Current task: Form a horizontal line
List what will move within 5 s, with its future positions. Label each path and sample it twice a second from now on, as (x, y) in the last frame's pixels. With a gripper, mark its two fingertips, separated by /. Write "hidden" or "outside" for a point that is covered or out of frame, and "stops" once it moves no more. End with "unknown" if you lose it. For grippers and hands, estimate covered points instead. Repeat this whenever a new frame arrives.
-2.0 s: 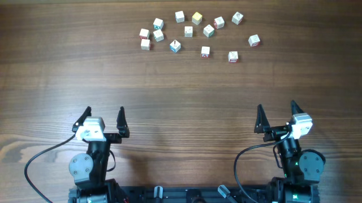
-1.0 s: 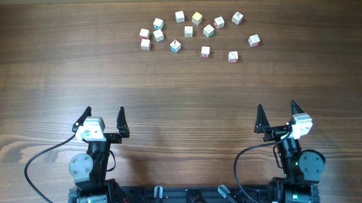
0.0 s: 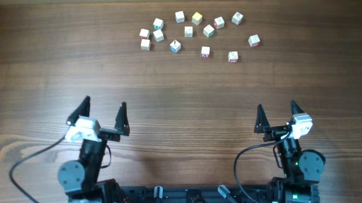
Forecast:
robot's left gripper: (90, 96)/(123, 102) (83, 44)/(114, 46) (110, 14)/(140, 14) (131, 26)/(157, 30) (138, 38)/(158, 41) (140, 46)/(155, 48) (143, 46)/(148, 47) (133, 46)/(138, 46) (110, 65)/(115, 65) (110, 99)/(115, 99) (100, 92)/(106, 93)

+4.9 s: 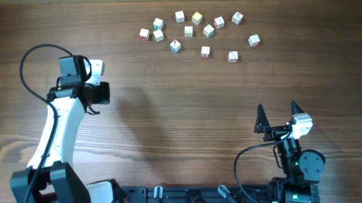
white block with red letter: (144, 34) (144, 34) (144, 34) (144, 34) (144, 34) (144, 34) (144, 35) (144, 37) (140, 40) hidden (119, 92)
robot's left gripper: (99, 91)/(106, 91) (104, 104)/(109, 104) (92, 100)/(117, 98) (88, 78)/(113, 70) (114, 33)/(140, 40) (119, 28)/(142, 31) (134, 34)/(155, 38) (142, 35)/(147, 35) (133, 42)/(137, 42) (121, 74)/(125, 75) (117, 97)/(121, 96)
robot's right gripper: (260, 105)/(291, 101) (260, 105)/(291, 101) (260, 105)/(291, 101) (260, 105)/(291, 101) (260, 105)/(291, 101) (267, 101)/(283, 104) (273, 99)/(279, 106) (268, 100)/(274, 111) (265, 101)/(271, 113) (257, 105)/(266, 117) (252, 110)/(261, 125)

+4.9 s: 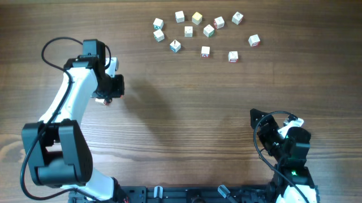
white block with red letter: (119, 92) hidden hidden (112, 105) stops
white block with green letter: (209, 31) (209, 31) (209, 31) (209, 31) (209, 31) (209, 31) (209, 31) (209, 31) (208, 31) (206, 32) (188, 45)
robot's left gripper: (116, 93)/(120, 93) (114, 104)/(118, 104) (108, 104)/(114, 103) (106, 104)/(117, 102) (101, 89)/(120, 86) (88, 84)/(117, 79) (89, 88)/(118, 83) (89, 89)/(118, 84) (89, 89)/(118, 84) (89, 89)/(118, 83) (44, 104)/(69, 82)
robot's right gripper: (253, 110)/(261, 126) (252, 110)/(261, 125) (252, 110)/(261, 125) (252, 110)/(261, 125) (252, 107)/(260, 121) (241, 86)/(258, 94) (217, 50)/(242, 52) (200, 29)/(223, 24) (199, 31)/(213, 27) (202, 29)/(207, 28) (192, 30)/(198, 29)

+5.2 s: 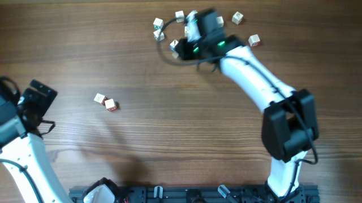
white block with green letter: (177, 54) (135, 98) hidden hidden (124, 102) stops
robot's left gripper: (29, 116)/(46, 89) (31, 117)/(46, 90) (31, 117)/(46, 90) (31, 117)/(46, 90) (31, 117)/(46, 90) (37, 113)/(50, 86) stops
robot's right gripper: (173, 52)/(179, 52) (132, 95)/(137, 93) (124, 95)/(129, 93) (114, 103)/(131, 95) (129, 68)/(154, 59) (173, 20)/(199, 18) (176, 23)/(199, 22) (186, 26)/(191, 26) (179, 28)/(184, 27) (139, 91)/(145, 90) (134, 96)/(143, 95)

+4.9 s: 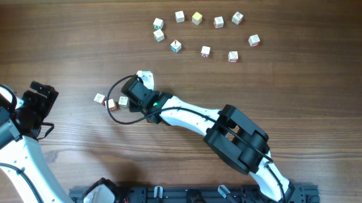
robot's right gripper: (134, 97)/(141, 96) (129, 97)/(146, 95) (165, 27)/(195, 30) (237, 22)/(262, 28) (244, 40)/(262, 41) (252, 39)/(258, 39) (231, 35)/(237, 36) (166, 95)/(172, 95) (153, 104)/(159, 104) (139, 101)/(162, 101) (145, 101)/(169, 101)

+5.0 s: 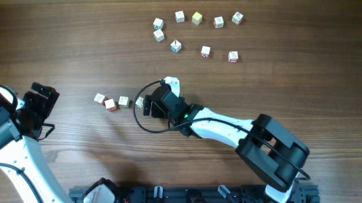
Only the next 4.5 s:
white block with red trim: hidden (153, 106) (153, 106) (153, 106) (152, 106) (151, 106) (149, 105) (146, 105) stops
robot's right gripper: (145, 101)/(169, 101) (163, 101)/(168, 101) (169, 102)/(170, 102) (167, 102)/(171, 102) (167, 105)/(167, 105) (161, 105)/(161, 105) (155, 108)/(155, 108) (151, 105)/(151, 105) (156, 103)/(157, 103) (151, 104)/(151, 104)

